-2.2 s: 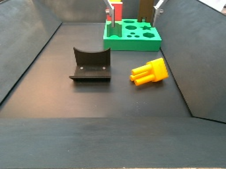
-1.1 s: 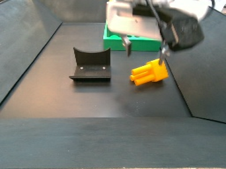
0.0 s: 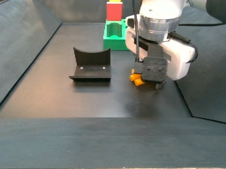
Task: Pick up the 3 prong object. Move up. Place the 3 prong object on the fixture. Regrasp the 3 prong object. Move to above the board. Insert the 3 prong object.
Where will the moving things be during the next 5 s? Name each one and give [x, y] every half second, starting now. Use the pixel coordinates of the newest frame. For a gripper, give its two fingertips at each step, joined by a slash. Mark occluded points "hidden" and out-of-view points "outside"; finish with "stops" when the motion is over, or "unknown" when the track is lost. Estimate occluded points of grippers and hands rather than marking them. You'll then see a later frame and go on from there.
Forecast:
orange three-prong object: [150, 72] [150, 72] [151, 72] [151, 72] [153, 67] [156, 53] [156, 37] [152, 22] [148, 8] [131, 4] [114, 2]
gripper: [139, 72]/[157, 86] [140, 74]/[156, 89] [143, 77]/[150, 84] [141, 76]/[148, 82] [142, 73]/[150, 79] [145, 60]/[153, 67] [147, 45]/[156, 51] [152, 25]/[162, 31] [137, 16]/[148, 20] [121, 11]/[134, 14] [107, 10]/[120, 12]

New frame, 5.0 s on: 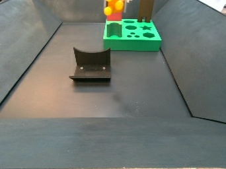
orange three-prong object: [114, 2] [102, 7] [92, 12] [91, 21] [91, 30] [91, 41] [93, 54] stops
gripper: [107, 10]/[120, 12] [94, 16]/[108, 18] [83, 16]/[97, 18] [83, 15]/[97, 16] [85, 27]/[98, 26] [86, 50]/[97, 49] [86, 58]/[97, 58] [78, 53]/[103, 53] [74, 35]/[102, 34] [73, 13]/[102, 12] [74, 6]/[103, 3]

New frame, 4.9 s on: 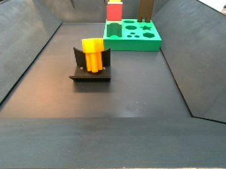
orange three-prong object: [94, 54] [94, 54] [94, 54] [94, 54] [94, 54] [94, 54] [94, 54] [94, 54] [93, 51] [91, 41] hidden
gripper: [74, 5]/[103, 3] [74, 7]/[103, 4] [74, 8]/[104, 5] [74, 7]/[105, 4] [74, 5]/[106, 3] [74, 8]/[106, 5] [78, 32]/[107, 30] [80, 49]/[107, 48] [85, 58]/[101, 56] [86, 42]/[98, 42] [85, 20]/[99, 19]

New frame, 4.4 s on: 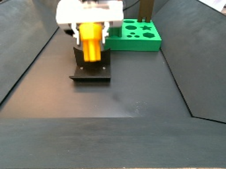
orange three-prong object: [91, 41] hidden hidden hidden hidden hidden hidden hidden hidden hidden [140, 1]
gripper: [86, 47]/[98, 47] [85, 25]/[99, 25] outside outside outside outside outside outside outside outside outside

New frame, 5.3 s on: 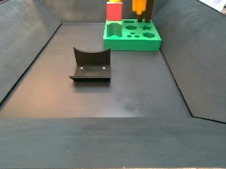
orange three-prong object: [139, 1] [140, 4] [140, 7] [140, 10] [140, 15] [137, 15] [133, 11] [136, 16] [135, 20] stops
gripper: outside [134, 7]/[144, 8] [134, 9]/[144, 9] [134, 13]/[143, 14] [134, 20]/[143, 21] [132, 18]/[139, 20] [128, 14]/[134, 16] [132, 18]/[137, 20] [132, 22]/[136, 24] stops

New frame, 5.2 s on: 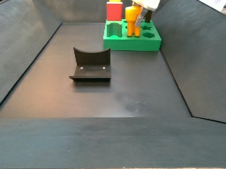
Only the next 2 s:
gripper: [132, 22]/[135, 25] [134, 23]/[137, 26] [131, 23]/[134, 26] [131, 24]/[134, 27] [133, 27]/[135, 30]

